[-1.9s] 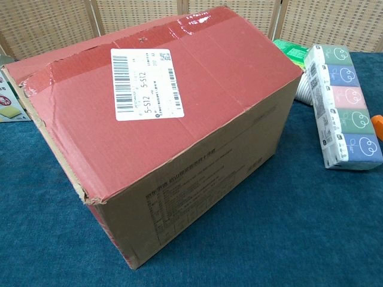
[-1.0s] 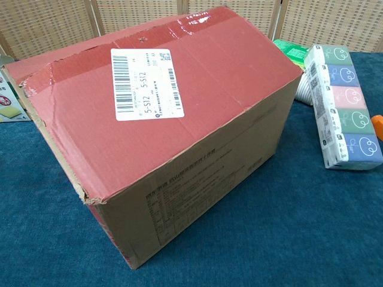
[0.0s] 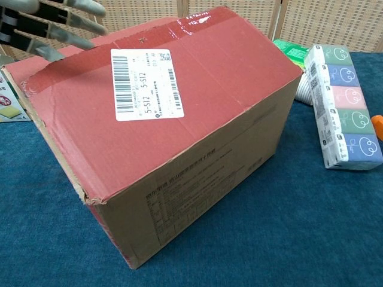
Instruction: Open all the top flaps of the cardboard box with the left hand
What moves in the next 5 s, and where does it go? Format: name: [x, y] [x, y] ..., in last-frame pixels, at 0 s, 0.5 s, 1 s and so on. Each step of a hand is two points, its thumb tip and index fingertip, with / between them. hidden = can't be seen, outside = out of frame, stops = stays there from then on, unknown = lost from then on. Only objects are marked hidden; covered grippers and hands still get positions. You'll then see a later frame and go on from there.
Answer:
red and brown cardboard box: [159, 124] [159, 123] [157, 116] [159, 114] [166, 127] [178, 143] [181, 147] [181, 147] [177, 141] stops
five-fingered robot hand: [36, 7]/[104, 12] [84, 5]/[143, 12] [126, 1]/[181, 12] [191, 0]/[236, 0] [246, 0]/[286, 0] [241, 11]/[264, 6] [199, 61]/[217, 34] [176, 61]/[193, 29] [136, 16]/[153, 5] outside outside

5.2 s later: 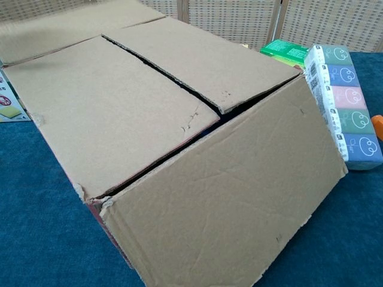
five-fingered robot hand: outside [7, 50]/[39, 0] [29, 77]/[83, 30] [65, 101]/[117, 58] [95, 118]/[141, 76] [106, 103]/[150, 58] [105, 64]/[150, 12] [135, 33]/[178, 0] [184, 35]/[212, 2] [194, 55]/[214, 12] [148, 52]/[172, 10]

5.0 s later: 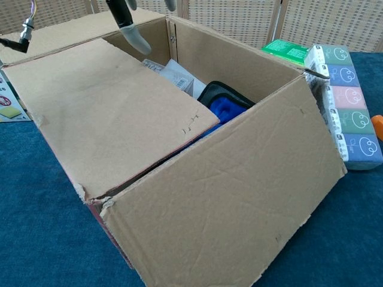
red and brown cardboard box: [177, 142] [177, 142] [177, 142] [177, 142] [177, 142] [177, 142] [176, 142] [172, 141] [171, 140] stops
five-fingered robot hand: [148, 52]/[172, 10] [183, 23]/[166, 24] [196, 19]/[166, 43] [192, 35]/[162, 58] [189, 47]/[158, 69] [184, 41]/[150, 65] [177, 25]/[139, 51] [159, 4]/[122, 32] outside outside outside

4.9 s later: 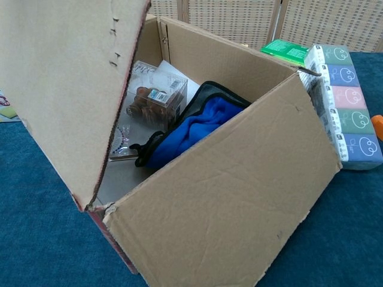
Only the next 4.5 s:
red and brown cardboard box: [170, 139] [170, 139] [170, 140] [171, 142] [168, 143] [162, 146] stops

